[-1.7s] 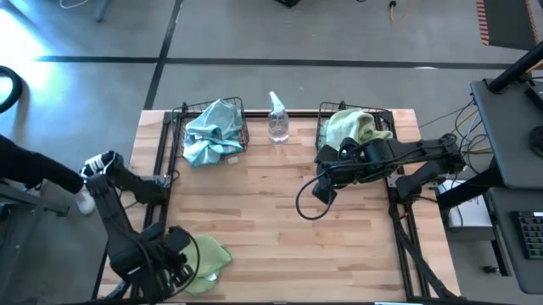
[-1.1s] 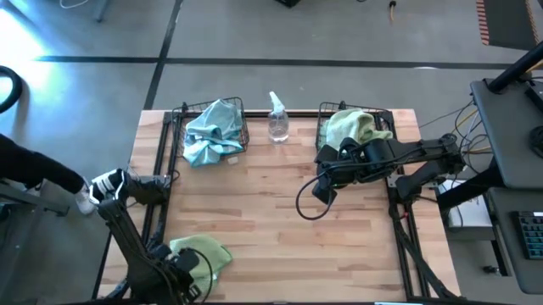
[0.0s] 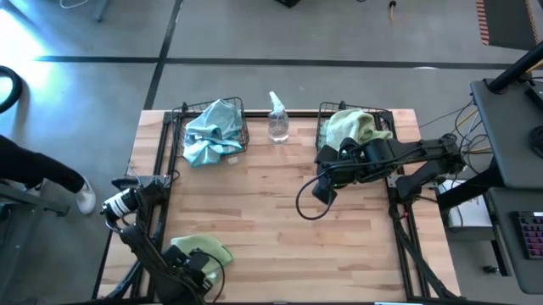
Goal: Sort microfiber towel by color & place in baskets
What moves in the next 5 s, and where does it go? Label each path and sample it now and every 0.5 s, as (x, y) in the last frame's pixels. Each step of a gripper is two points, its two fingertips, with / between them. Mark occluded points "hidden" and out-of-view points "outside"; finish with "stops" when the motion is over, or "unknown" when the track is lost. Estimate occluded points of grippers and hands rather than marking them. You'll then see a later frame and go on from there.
green microfiber towel: (201, 263) (200, 261) (200, 259) (200, 258) (205, 260) (224, 266) (232, 242) (241, 218) (247, 198) (251, 180) (255, 170)
robot's left gripper: (187, 261)/(195, 269) (189, 259)/(194, 264) (192, 261)/(192, 261) (191, 257)/(191, 257) (206, 251)/(206, 251) (222, 248)/(222, 248) (233, 224)/(233, 224) (241, 198)/(242, 198) (251, 161)/(251, 161) (256, 145)/(256, 145) (262, 137)/(262, 138)
robot's right gripper: (321, 173)/(324, 169) (322, 174)/(324, 170) (322, 174)/(324, 170) (322, 174)/(324, 170) (322, 174)/(324, 169) (321, 172)/(323, 168) (308, 173)/(310, 169) (288, 171)/(290, 167) (283, 158)/(285, 154) (284, 151)/(287, 148) (275, 174)/(277, 169)

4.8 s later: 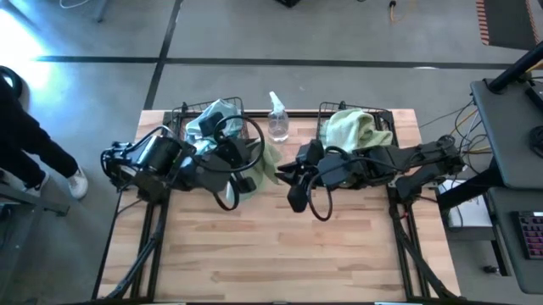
green microfiber towel: (254, 169) (257, 172) (260, 174) (262, 178) (261, 185) (262, 185) (264, 185) (266, 187) (287, 181) (289, 170) (313, 140)
robot's left gripper: (256, 139)/(256, 140) (272, 143)/(272, 143) (272, 147)/(272, 147) (268, 150)/(268, 150) (270, 161)/(270, 162) (271, 161)/(271, 161) (271, 161)/(271, 161) (271, 159)/(272, 162) (270, 155)/(272, 164) (253, 146)/(255, 154) (233, 137)/(236, 146)
robot's right gripper: (276, 173)/(278, 168) (275, 174)/(277, 169) (276, 174)/(277, 169) (276, 166)/(281, 157) (276, 161)/(281, 152) (276, 161)/(279, 155) (277, 159)/(277, 159) (277, 159)/(277, 159) (277, 159)/(277, 159) (291, 142)/(291, 142) (324, 111)/(324, 111)

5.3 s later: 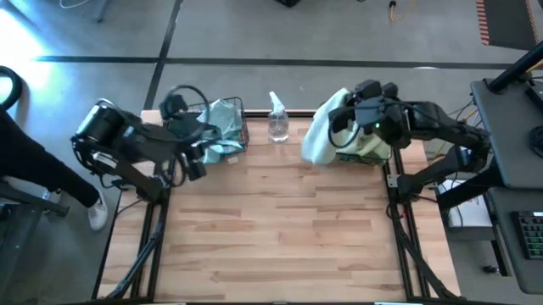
green microfiber towel: (327, 129) (339, 119) (347, 120) (354, 121) (354, 121) (350, 129) (347, 133) stops
robot's left gripper: (217, 129)/(220, 137) (200, 118)/(203, 127) (207, 112)/(211, 121) (206, 108)/(210, 117) (205, 108)/(210, 117) (205, 108)/(209, 117) (205, 108)/(209, 117) (205, 108)/(209, 117) (206, 111)/(210, 119) stops
robot's right gripper: (342, 94)/(342, 94) (367, 84)/(367, 84) (386, 83)/(386, 83) (395, 83)/(396, 83) (391, 84)/(397, 82) (374, 95)/(381, 91) (361, 109)/(368, 104) (357, 115)/(363, 109) (340, 124)/(346, 119) (328, 141)/(334, 136) (326, 134)/(332, 129)

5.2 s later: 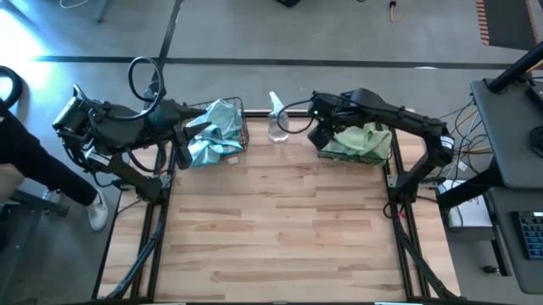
robot's left gripper: (207, 113)/(211, 122) (206, 114)/(210, 123) (198, 112)/(201, 122) (182, 133)/(183, 141) (193, 171)/(191, 179) (194, 176)/(191, 185) (185, 176)/(181, 186) (186, 190)/(181, 199) (185, 197)/(179, 204) (185, 203)/(178, 210) (178, 203)/(170, 210)
robot's right gripper: (325, 129)/(330, 124) (335, 117)/(340, 111) (321, 95)/(327, 89) (317, 119)/(323, 115) (319, 152)/(323, 148) (316, 170)/(317, 162) (318, 180)/(318, 170) (295, 203)/(294, 192) (278, 219)/(278, 210) (275, 227)/(274, 218) (294, 220)/(292, 211)

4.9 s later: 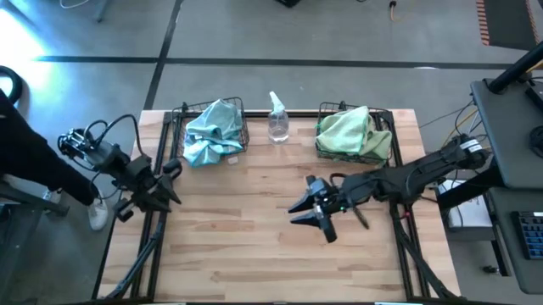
robot's left gripper: (180, 205)/(173, 212) (170, 199)/(163, 205) (169, 198)/(162, 205) (171, 200)/(164, 206) (175, 202)/(168, 209) (188, 204)/(183, 211) (197, 205)/(193, 212) (205, 209)/(201, 216) stops
robot's right gripper: (289, 222)/(287, 213) (315, 210)/(312, 201) (330, 205)/(326, 196) (338, 200)/(334, 192) (346, 198)/(341, 191) (348, 200)/(344, 192) (346, 202)/(342, 195) (345, 200)/(342, 193) (344, 200)/(341, 193) (343, 202)/(340, 194) (341, 205)/(338, 197)

